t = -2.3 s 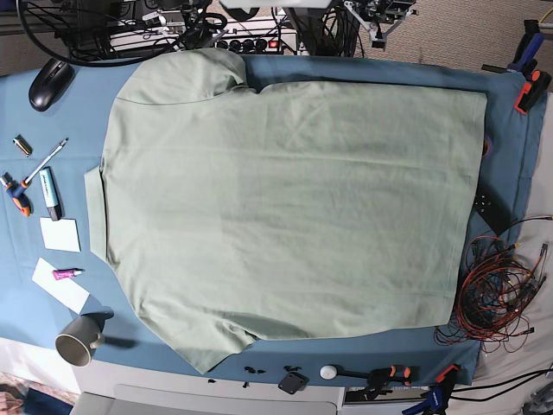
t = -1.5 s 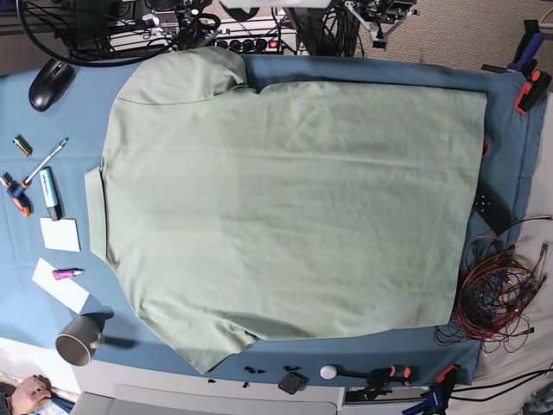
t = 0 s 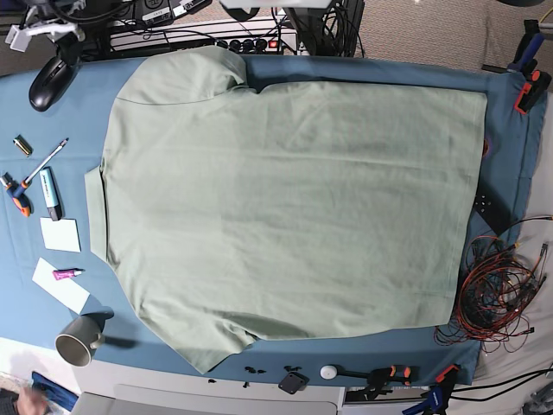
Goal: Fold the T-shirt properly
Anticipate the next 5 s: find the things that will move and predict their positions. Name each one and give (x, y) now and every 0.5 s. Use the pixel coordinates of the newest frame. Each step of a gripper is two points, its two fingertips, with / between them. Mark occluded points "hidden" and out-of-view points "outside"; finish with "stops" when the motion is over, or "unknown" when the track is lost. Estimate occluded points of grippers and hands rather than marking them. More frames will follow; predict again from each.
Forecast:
robot's left gripper: outside outside outside outside (386, 21)/(382, 19) (437, 65)/(420, 62) (513, 103)/(498, 103) (500, 111)/(488, 111) (497, 112)/(486, 112) stops
robot's right gripper: (83, 59)/(80, 56) (89, 76)/(86, 73) (140, 83)/(130, 79) (164, 80)/(153, 76) (162, 69)/(157, 67) stops

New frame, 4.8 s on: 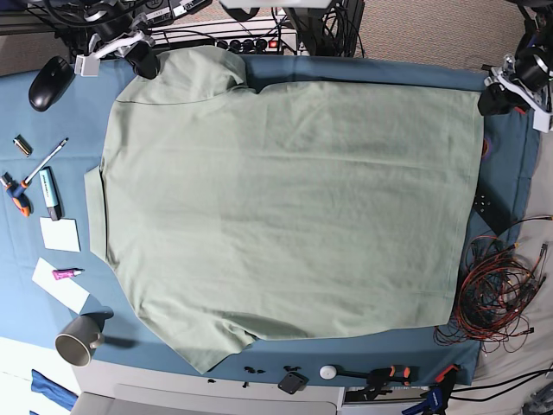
pale green T-shirt: (278, 206) (278, 206) (278, 206) (277, 205) (269, 197) (260, 186) (259, 178) (261, 172) (260, 168) stops
robot's left gripper: (497, 117)/(486, 117) (472, 111)/(460, 111) (450, 109)/(442, 108) (449, 107)/(448, 107) (450, 106)/(448, 106) (450, 93)/(448, 93) (443, 60)/(441, 59) (442, 54)/(440, 54) (440, 54)/(438, 54) (446, 59)/(445, 58) (437, 55)/(435, 55)
robot's right gripper: (161, 65)/(160, 65) (161, 65)/(160, 65) (161, 65)/(160, 65) (164, 65)/(163, 65) (128, 55)/(127, 54) (126, 42)/(126, 42) (132, 29)/(131, 29) (134, 23)/(133, 22) (125, 16)/(125, 15) (122, 17)/(122, 17) (125, 24)/(125, 24)

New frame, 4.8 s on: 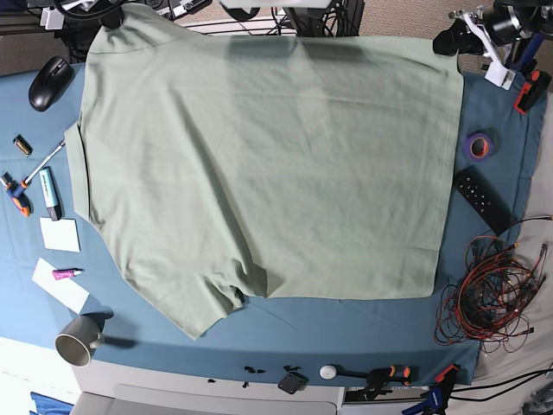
pale green T-shirt: (257, 164) (257, 166) (257, 171) (256, 182) (255, 194) (255, 200) (255, 203) stops
robot's left gripper: (440, 56)/(439, 55) (436, 57)/(434, 57) (440, 90)/(439, 90) (450, 124)/(448, 123) (433, 131)/(431, 130) (446, 156)/(444, 156) (452, 161)/(451, 161) (452, 167)/(450, 166) (452, 167)/(450, 167) (456, 167)/(450, 165) (471, 169)/(452, 165)
robot's right gripper: (124, 19)/(124, 19) (124, 41)/(123, 41) (121, 83)/(121, 83) (111, 128)/(110, 128) (129, 151)/(128, 151) (121, 162)/(120, 162) (117, 167)/(116, 167) (117, 167)/(116, 167) (115, 167)/(114, 167) (114, 167)/(113, 167) (120, 170)/(108, 167)

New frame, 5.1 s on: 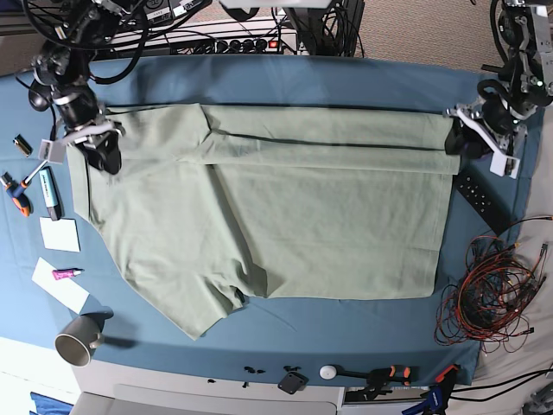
robot's left gripper: (469, 161)/(451, 157) (535, 172)/(515, 167) (536, 171)/(516, 167) (534, 164)/(515, 160) (534, 164)/(514, 159) (534, 164)/(515, 159) (534, 164)/(515, 160) (505, 132)/(489, 133) (474, 131)/(457, 130) (472, 135)/(457, 137) (468, 134)/(454, 135)
robot's right gripper: (123, 164)/(111, 162) (58, 117)/(50, 110) (87, 122)/(80, 114) (95, 126)/(88, 117) (91, 121)/(84, 112) (95, 122)/(88, 114) (107, 123)/(106, 122) stops

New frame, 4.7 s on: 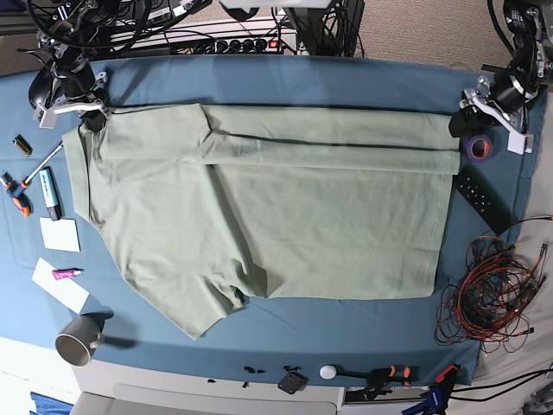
pale green T-shirt: (255, 207) (255, 206) (255, 206) (256, 204) (257, 193) (257, 185) (257, 181) (256, 178) stops
robot's left gripper: (470, 135)/(456, 136) (463, 131)/(450, 130) (452, 124)/(451, 124) (452, 117)/(450, 117) (460, 100)/(459, 100) (459, 90)/(458, 90) (459, 90)/(458, 89) (461, 88)/(459, 88) (461, 84)/(460, 84) (465, 86)/(454, 85) (485, 91)/(472, 89)
robot's right gripper: (108, 124)/(106, 123) (108, 124)/(106, 123) (108, 123)/(106, 122) (111, 117)/(109, 116) (103, 101)/(102, 101) (104, 89)/(103, 89) (104, 81)/(103, 80) (104, 75)/(103, 74) (105, 68)/(104, 68) (108, 71)/(101, 68) (108, 72)/(100, 68)

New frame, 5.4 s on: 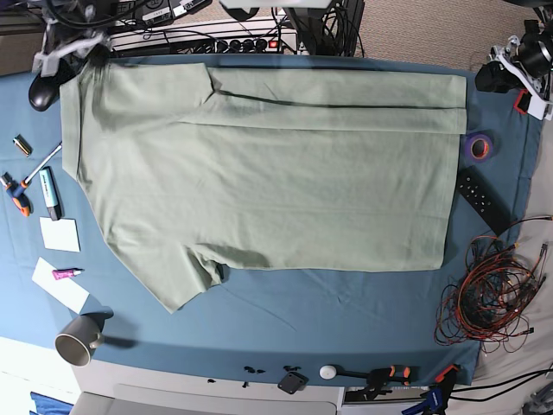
robot's left gripper: (494, 94)/(482, 92) (490, 100)/(477, 97) (502, 189)/(486, 184) (460, 252)/(442, 245) (482, 286)/(468, 289) (499, 295)/(486, 300) (490, 293)/(478, 298) (487, 289)/(475, 293) (484, 276)/(472, 280) (483, 276)/(472, 280) (475, 267)/(460, 273)
robot's right gripper: (111, 52)/(101, 48) (101, 64)/(87, 64) (60, 142)/(44, 141) (108, 229)/(95, 228) (138, 314)/(128, 309) (121, 280)/(111, 276) (133, 258)/(122, 256) (138, 250)/(127, 247) (148, 251)/(132, 248) (141, 248)/(140, 248) (140, 248)/(140, 248)

